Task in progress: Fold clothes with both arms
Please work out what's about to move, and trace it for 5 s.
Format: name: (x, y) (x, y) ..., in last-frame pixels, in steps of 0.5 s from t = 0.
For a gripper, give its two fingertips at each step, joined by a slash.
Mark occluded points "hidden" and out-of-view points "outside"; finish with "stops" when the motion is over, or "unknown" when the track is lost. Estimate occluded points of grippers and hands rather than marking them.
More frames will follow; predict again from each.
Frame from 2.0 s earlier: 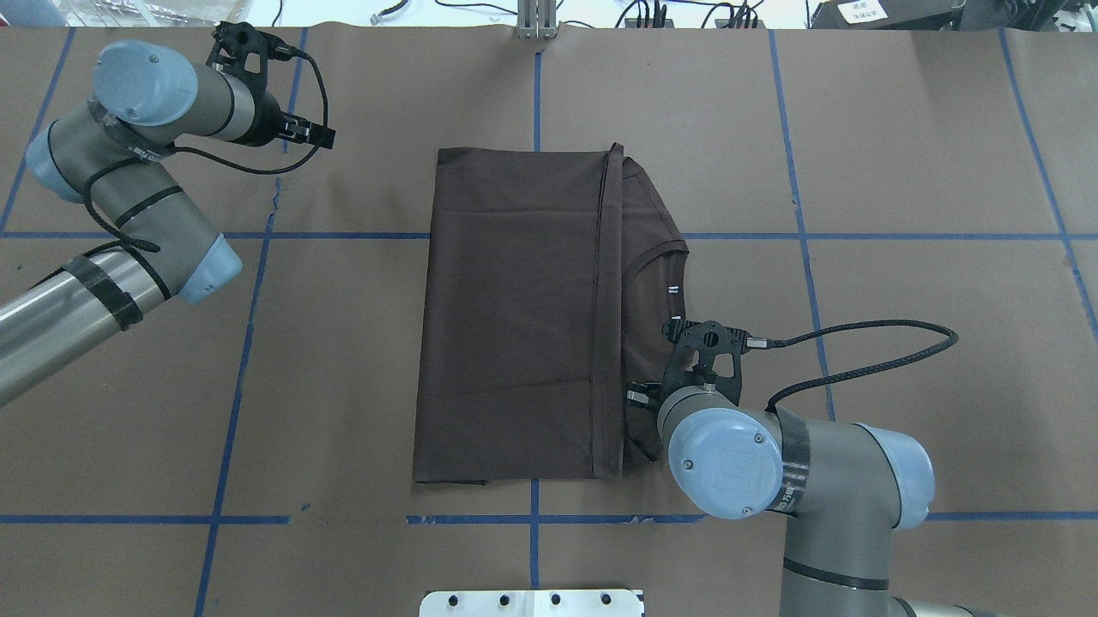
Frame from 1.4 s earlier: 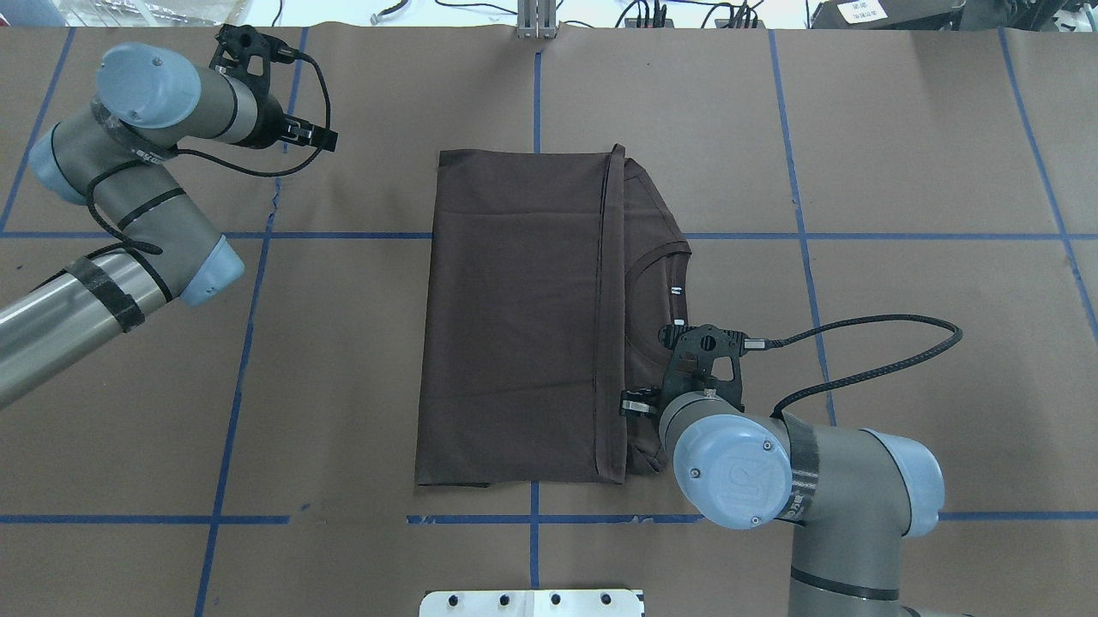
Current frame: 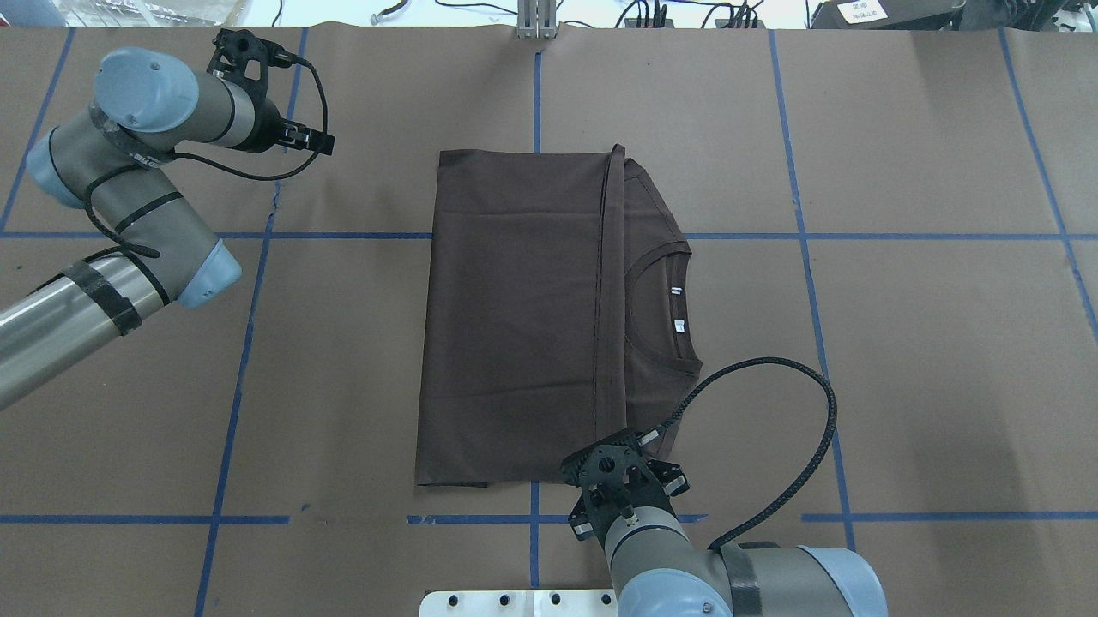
robot's left gripper: (275, 130)/(329, 146) (273, 131)/(327, 148) (273, 132)/(327, 148) (277, 136)/(331, 152) (277, 138)/(330, 153) (278, 137)/(332, 152) (304, 163)/(358, 172) (365, 306)/(419, 302) (414, 427)/(456, 410) (417, 459)/(446, 445) (411, 473)/(439, 460)
robot's right gripper: (604, 478)/(628, 466) (597, 474)/(609, 468) (602, 470)/(602, 470) (622, 457)/(622, 457) (653, 485)/(653, 485) (639, 495)/(666, 495) (644, 489)/(709, 490) (676, 452)/(737, 464) (685, 420)/(742, 443) stops

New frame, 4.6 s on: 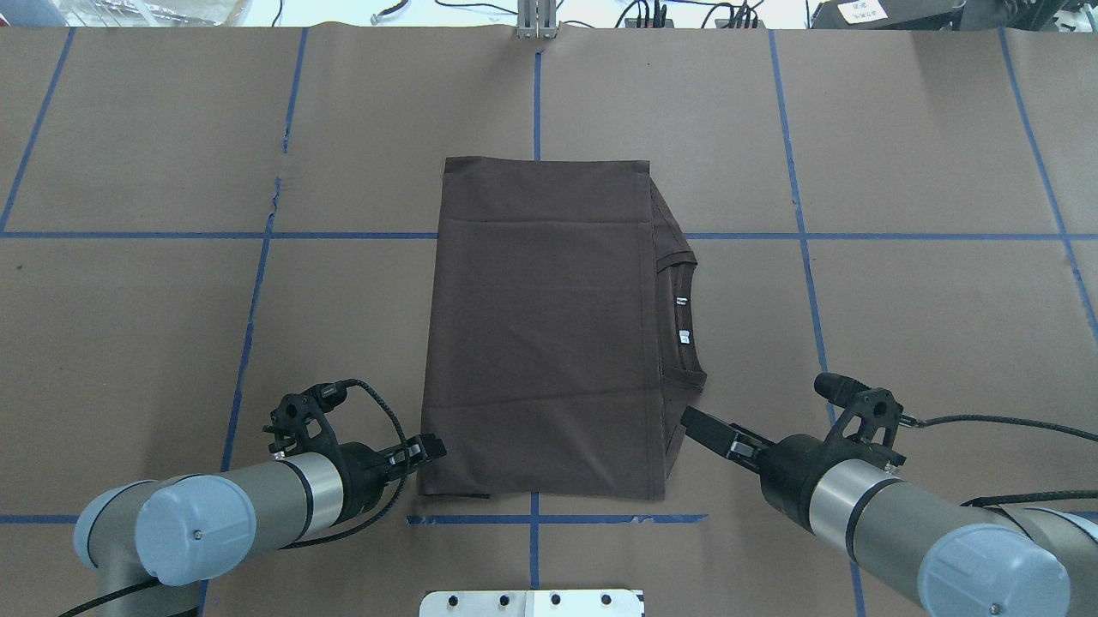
robot's left gripper: (415, 460)/(443, 446) (411, 475)/(440, 461) (418, 481)/(443, 469) (421, 485)/(444, 475) (428, 486)/(441, 480) (435, 481)/(436, 481) stops
robot's right gripper: (687, 415)/(743, 438) (689, 414)/(745, 438) (689, 414)/(745, 438) (689, 414)/(745, 438) (690, 413)/(746, 437) (681, 411)/(737, 438) (625, 410)/(683, 444) (634, 429)/(693, 461) (634, 446)/(690, 475) (634, 465)/(684, 489) (635, 468)/(678, 488)

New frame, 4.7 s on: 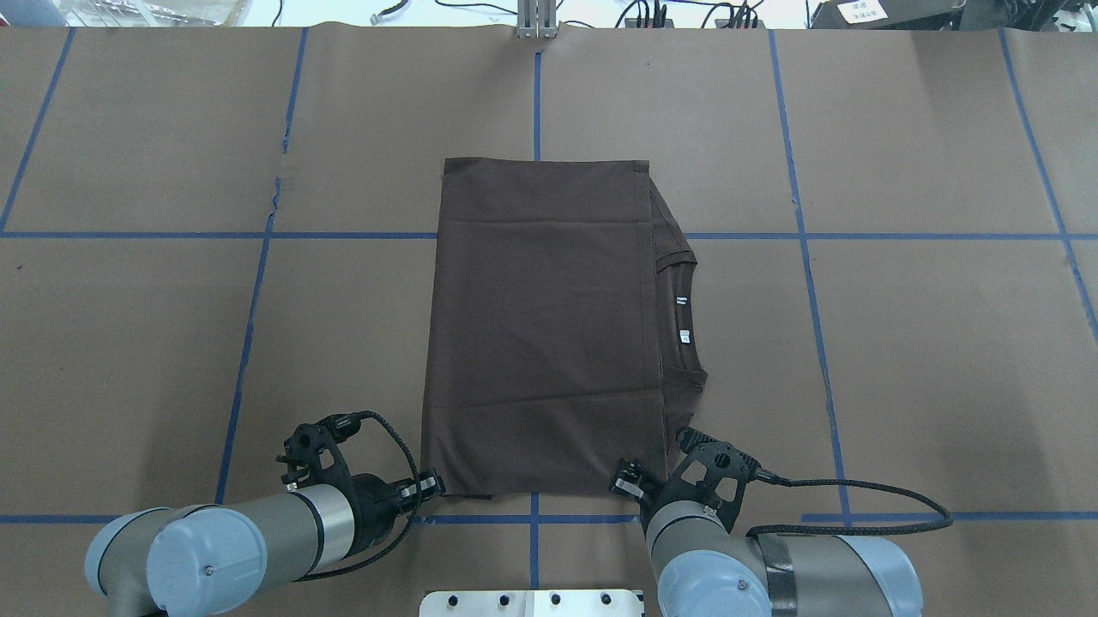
dark brown T-shirt: (556, 329) (556, 329) (556, 329) (556, 329) (556, 329) (556, 329) (549, 346) (541, 359) (539, 354) (537, 348) (535, 344)
robot's left gripper: (440, 484)/(441, 484) (439, 484)/(441, 484) (440, 485)/(441, 485) (441, 486)/(442, 485) (442, 486)/(442, 485) (443, 486)/(444, 485) (448, 494)/(449, 493) (422, 526)/(424, 526) (424, 483)/(425, 483) (421, 381)/(422, 381) (401, 311)/(402, 310)
robot's right gripper: (636, 467)/(683, 490) (632, 467)/(675, 486) (632, 464)/(674, 482) (633, 463)/(672, 480) (633, 460)/(669, 477) (645, 457)/(657, 462) (645, 448)/(649, 450) (665, 461)/(669, 463) (648, 431)/(652, 433) (627, 354)/(631, 356) (611, 311)/(615, 313)

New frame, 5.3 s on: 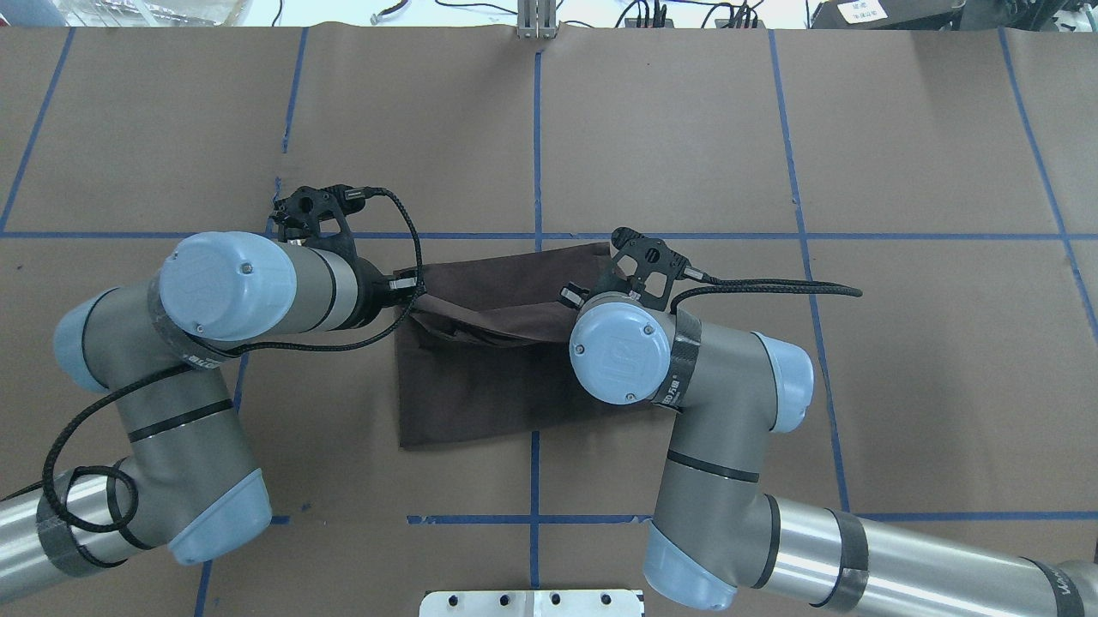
robot's left gripper: (403, 295)/(404, 294) (411, 286)/(412, 286) (406, 289)/(407, 289) (404, 287)/(413, 286) (377, 273)/(424, 270) (365, 272)/(428, 269) (365, 272)/(428, 269) (369, 275)/(431, 272) (395, 283)/(455, 278) (392, 286)/(451, 280) (361, 253)/(420, 252)
robot's right gripper: (605, 305)/(608, 307) (598, 295)/(601, 297) (604, 288)/(608, 290) (600, 273)/(624, 284) (556, 265)/(615, 286) (551, 291)/(613, 304) (590, 271)/(649, 278) (646, 211)/(705, 215) (644, 169)/(708, 175) stops

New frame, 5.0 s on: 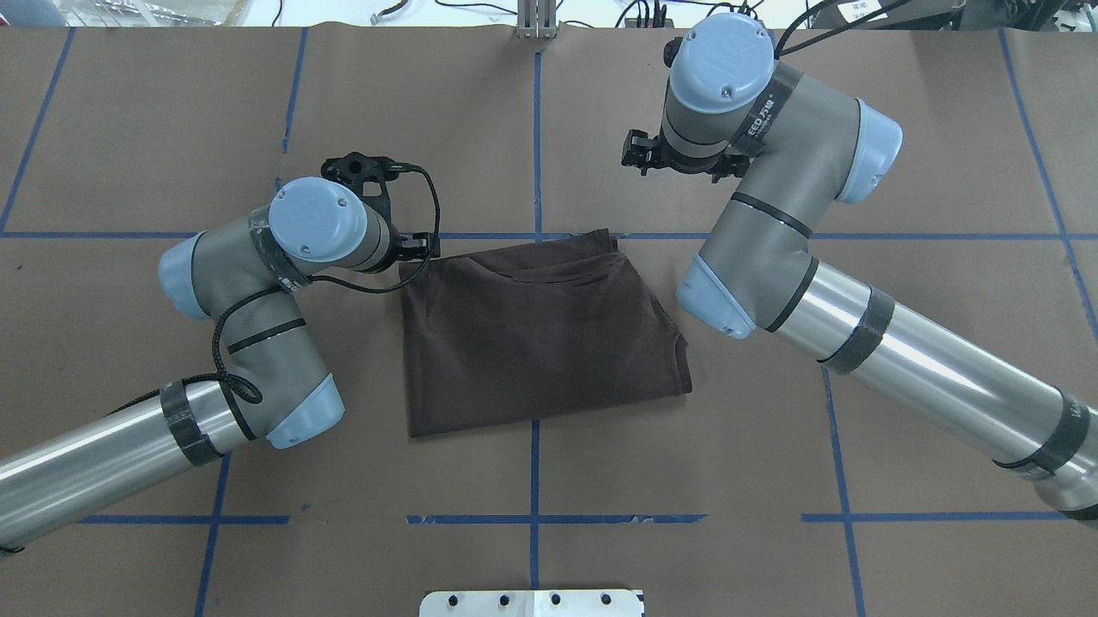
robot's left gripper: (362, 254)/(421, 253) (331, 228)/(391, 230) (359, 248)/(420, 249) (362, 270)/(423, 272) (349, 274)/(409, 276) (341, 273)/(401, 276) (329, 233)/(392, 241) (232, 203)/(304, 225) (16, 149)/(92, 188) outside outside
robot's right gripper: (647, 170)/(711, 177) (646, 171)/(710, 177) (644, 170)/(708, 177) (644, 172)/(708, 178) (643, 175)/(708, 181) (644, 180)/(709, 186) (648, 183)/(714, 187) (766, 185)/(846, 173) (1033, 209)/outside outside outside

